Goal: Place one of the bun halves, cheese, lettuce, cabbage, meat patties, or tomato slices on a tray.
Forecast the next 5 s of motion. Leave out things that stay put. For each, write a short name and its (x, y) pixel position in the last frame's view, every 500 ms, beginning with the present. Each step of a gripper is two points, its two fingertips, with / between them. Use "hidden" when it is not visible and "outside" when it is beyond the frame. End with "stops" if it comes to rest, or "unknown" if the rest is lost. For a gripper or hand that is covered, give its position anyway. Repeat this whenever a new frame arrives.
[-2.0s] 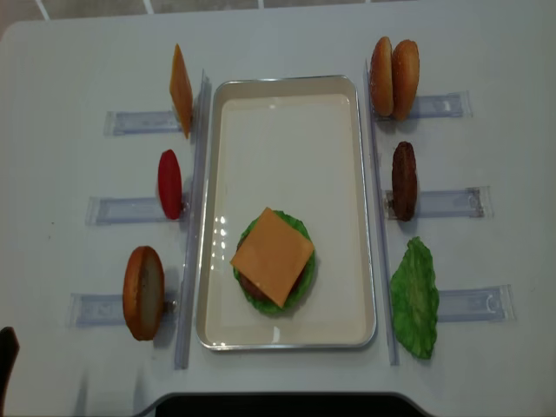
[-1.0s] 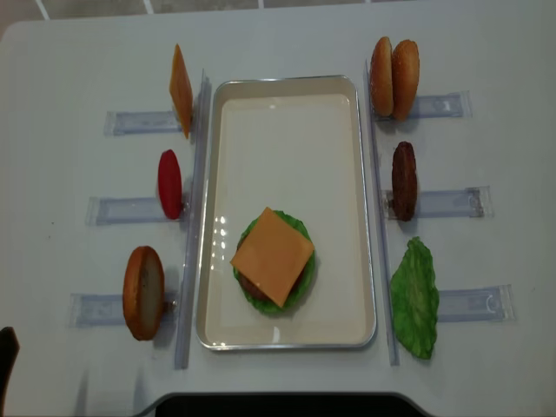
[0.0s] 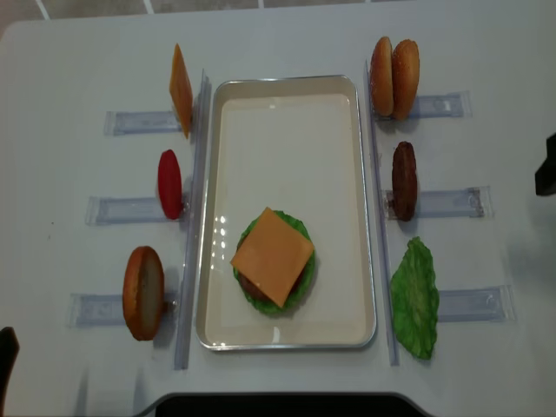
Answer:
right gripper: (537, 194)/(554, 198) (499, 78)/(554, 82) (490, 15)/(548, 20) (479, 0)/(535, 1) (405, 5)/(457, 16) (360, 28)/(412, 38) (354, 47)/(405, 56) (353, 62)/(403, 69) (351, 73)/(400, 79) (350, 77)/(398, 83) (356, 78)/(397, 82)

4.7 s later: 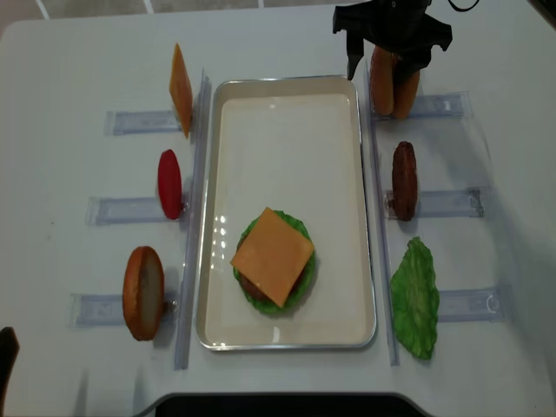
sesame bun top: (381, 76) (382, 76) (382, 76) (385, 59) (384, 30) (379, 26) (358, 139) (302, 196) (269, 237) (262, 252) (257, 251)
right gripper: (349, 79)/(397, 84) (360, 77)/(396, 80) (372, 76)/(395, 76) (378, 56)/(398, 56) (381, 39)/(400, 38) outside (357, 133)/(371, 140) (306, 198)/(315, 203) (273, 237)/(281, 240) (266, 251)/(275, 253) (260, 250)/(269, 253)

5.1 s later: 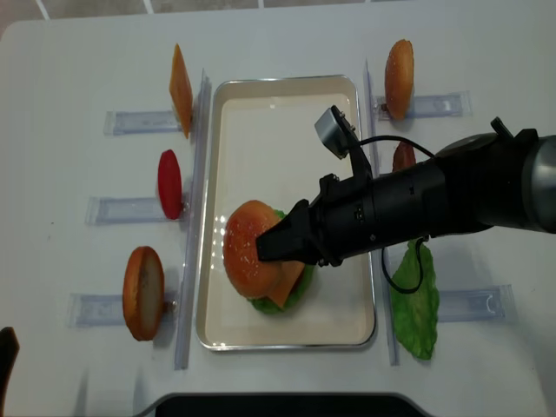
sesame bun top: (254, 249) (256, 251) (259, 253) (259, 253) (260, 253) (262, 254) (266, 255) stops
right gripper: (257, 248)/(267, 251) (259, 249)/(269, 252) (261, 250)/(271, 253) (262, 250)/(271, 253) (263, 250)/(272, 254) (267, 250)/(276, 255) (268, 250)/(290, 259) (276, 243)/(312, 256) (295, 229)/(330, 245) outside outside

